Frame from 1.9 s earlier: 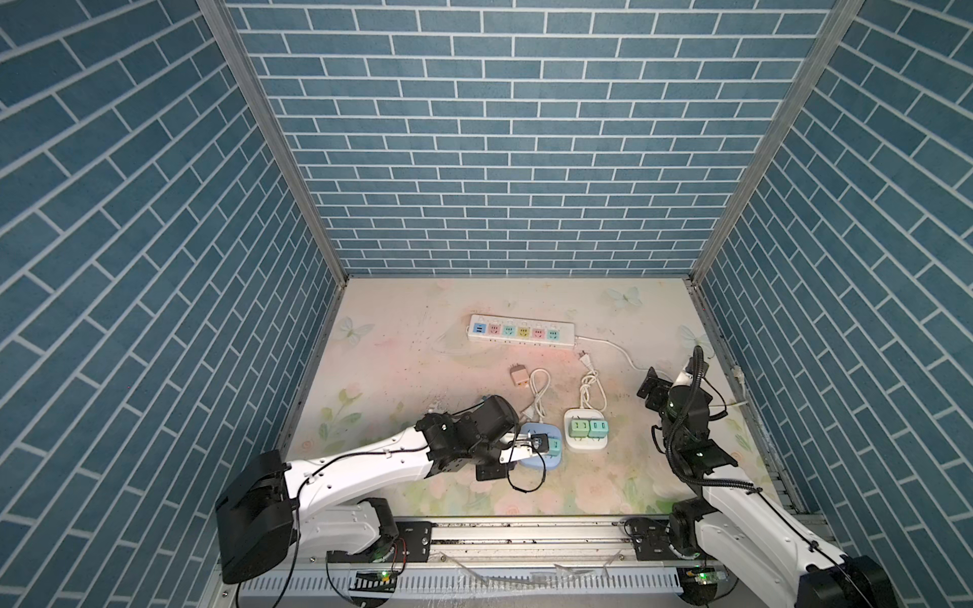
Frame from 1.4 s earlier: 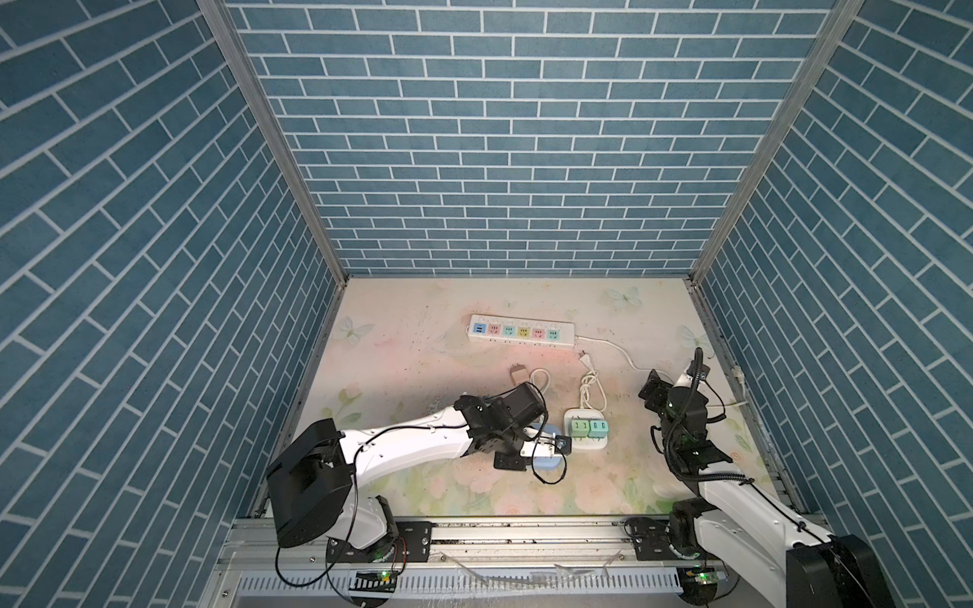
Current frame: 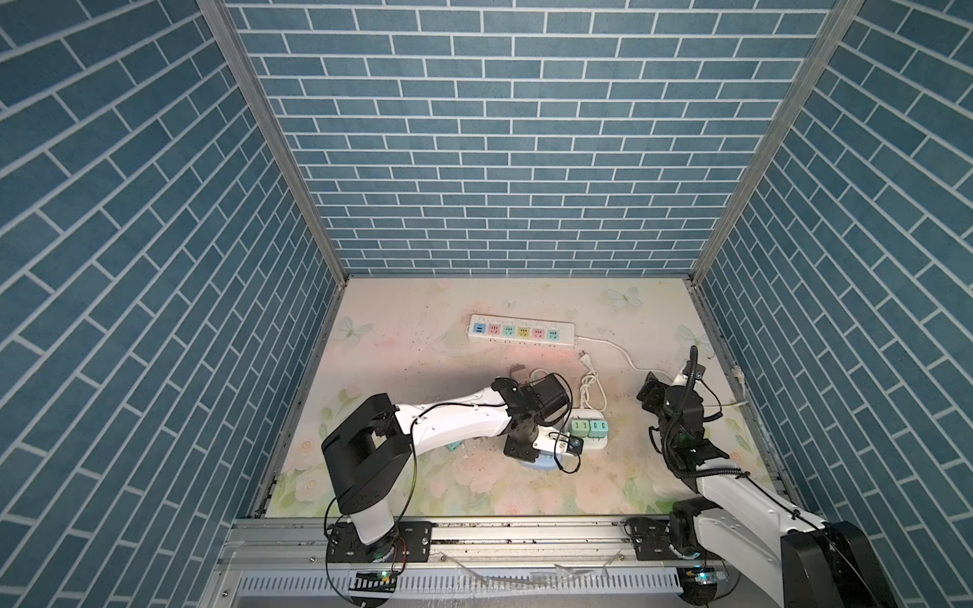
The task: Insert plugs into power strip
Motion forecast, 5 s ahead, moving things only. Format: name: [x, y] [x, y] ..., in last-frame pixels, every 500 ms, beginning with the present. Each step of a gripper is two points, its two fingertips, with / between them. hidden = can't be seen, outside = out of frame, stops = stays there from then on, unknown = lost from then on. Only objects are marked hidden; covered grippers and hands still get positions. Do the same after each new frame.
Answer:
robot's left gripper: [534, 440]/[531, 452] [534, 439]/[532, 451] [534, 441]/[532, 452] [535, 442]/[534, 454] [540, 435]/[537, 469] [533, 371]/[547, 415] [468, 322]/[507, 335] [482, 283]/[517, 286] [492, 296]/[519, 299] [491, 310]/[515, 312] [484, 326]/[507, 327]
robot's right gripper: [651, 374]/[681, 387] [650, 374]/[681, 387] [650, 375]/[680, 388] [649, 375]/[679, 388] [649, 375]/[679, 388] [646, 369]/[679, 382] [621, 337]/[647, 345] [591, 304]/[613, 310] [569, 298]/[584, 302] [559, 311]/[571, 315] [557, 331]/[570, 333]

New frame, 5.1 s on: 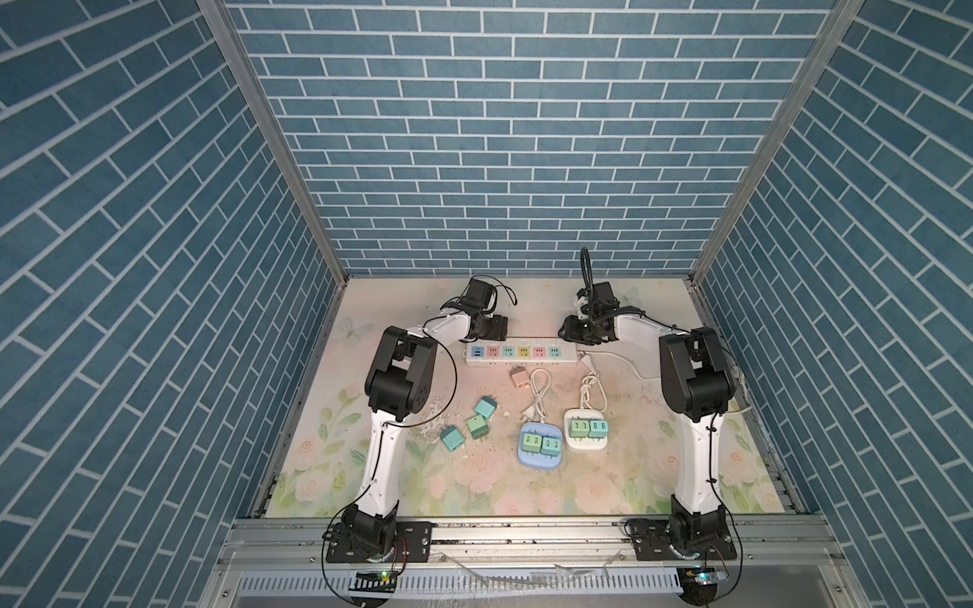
pink plug: [520, 375] [517, 390] [517, 391] [517, 391] [517, 391] [516, 392] [508, 393] hidden hidden hidden hidden
robot's left gripper: [483, 329]/[505, 330] [476, 343]/[499, 344] [467, 334]/[492, 335] [411, 374]/[450, 376] [393, 402]/[433, 397] stops
robot's right gripper: [557, 334]/[570, 336] [556, 346]/[569, 347] [561, 340]/[576, 341] [551, 369]/[568, 365] [538, 384]/[546, 381] [525, 390]/[533, 386] [517, 401]/[525, 396] [495, 410]/[507, 401] [492, 399]/[503, 391] [480, 378]/[487, 373] [488, 381]/[493, 378]

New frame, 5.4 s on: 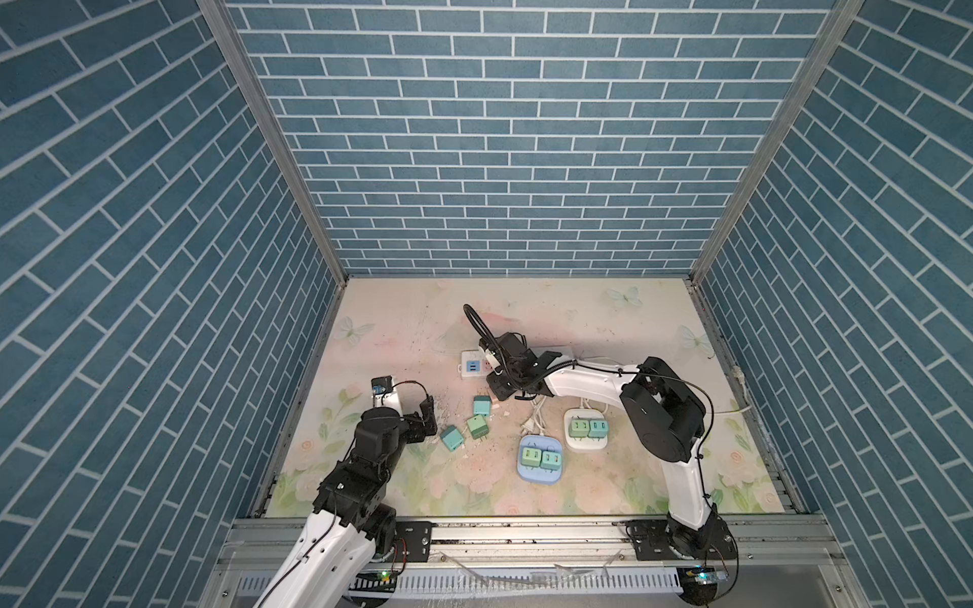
pink plug: [496, 394] [506, 405] [514, 415] [512, 413] [509, 412] [503, 413] [503, 413] [503, 413] hidden hidden hidden
robot's right gripper: [490, 384]/[500, 377] [499, 397]/[510, 391] [509, 395]/[525, 385] [536, 422]/[550, 407] [522, 421]/[536, 404] [521, 417]/[535, 399] [521, 414]/[534, 395] [513, 423]/[524, 403] [504, 421]/[515, 400] [496, 421]/[507, 399] [489, 422]/[498, 398]

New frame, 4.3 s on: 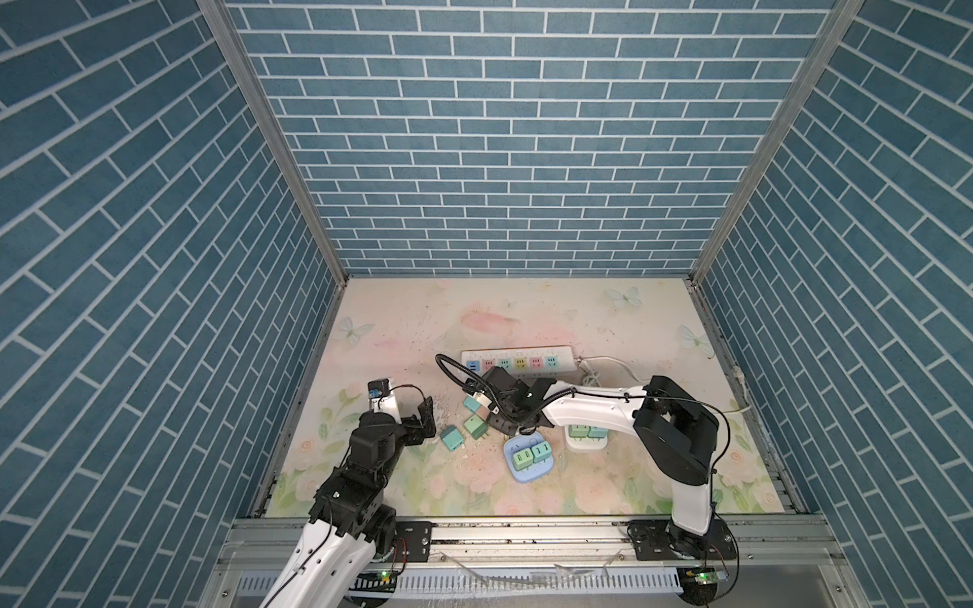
robot's left gripper: [391, 404]/[431, 399] [391, 404]/[431, 399] [390, 406]/[430, 401] [390, 406]/[430, 401] [389, 406]/[429, 401] [389, 406]/[429, 401] [385, 407]/[425, 401] [411, 391]/[448, 392] [458, 376]/[485, 386] [486, 370]/[515, 385] [502, 376]/[518, 386]
robot's right gripper: [494, 420]/[505, 398] [496, 423]/[506, 400] [479, 418]/[487, 393] [480, 416]/[490, 392] [484, 423]/[494, 401] [482, 416]/[490, 400] [488, 416]/[495, 401] [492, 394]/[502, 379] [496, 383]/[505, 366] [502, 393]/[510, 373] [502, 395]/[510, 375]

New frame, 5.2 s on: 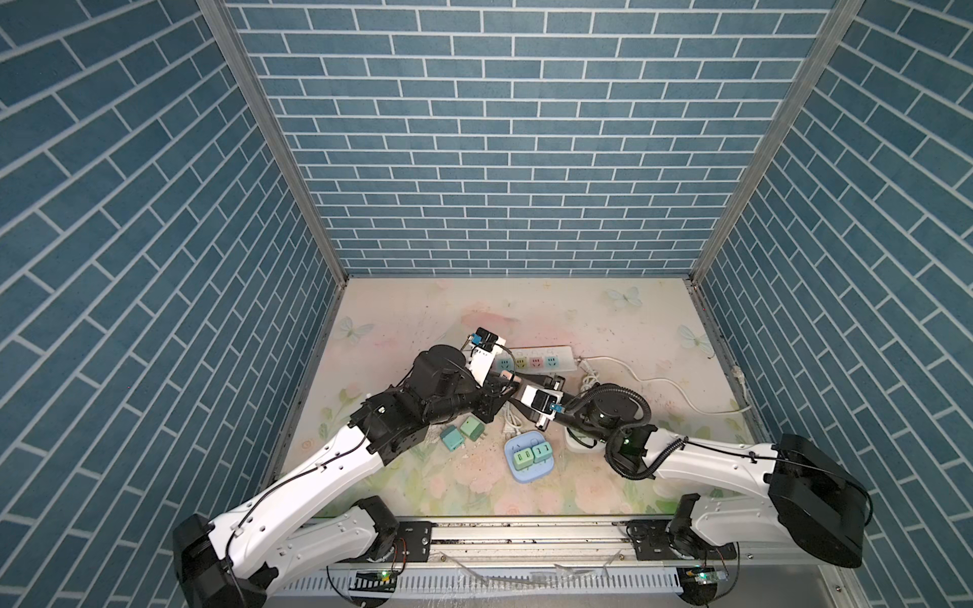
robot's left gripper: [508, 379]/[517, 385] [504, 359]/[514, 365] [513, 347]/[520, 357] [532, 348]/[535, 359] [553, 349]/[555, 360] [560, 357]/[561, 367] [559, 346]/[560, 356] [554, 346]/[556, 355] [555, 349]/[556, 358] stops
robot's right gripper: [502, 394]/[510, 374] [528, 387]/[553, 359] [607, 351]/[640, 347] [636, 360]/[667, 368] stops

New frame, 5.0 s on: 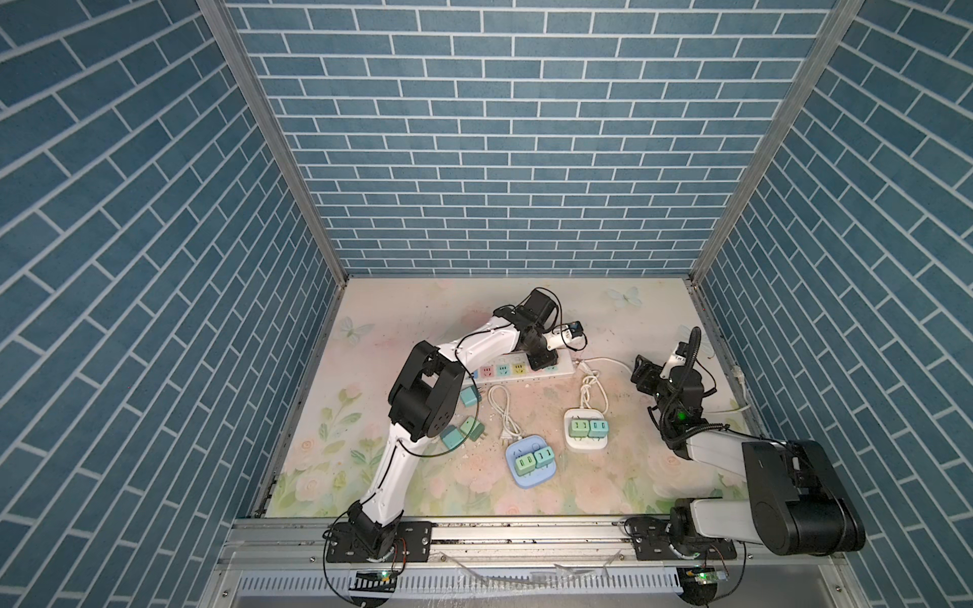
robot's left gripper: [552, 354]/[555, 362] [551, 354]/[554, 363] [550, 355]/[553, 363] [550, 354]/[552, 363] [536, 340]/[548, 371] [458, 345]/[495, 372] [371, 393]/[416, 381] [358, 411]/[405, 400] [353, 420]/[399, 405] stops
robot's right gripper: [639, 357]/[664, 367] [639, 358]/[664, 368] [639, 358]/[664, 368] [639, 358]/[664, 368] [639, 356]/[663, 366] [632, 340]/[660, 354] [626, 330]/[639, 348] [534, 365]/[554, 367] [509, 413]/[534, 403] [480, 424]/[502, 411] [465, 438]/[486, 422]

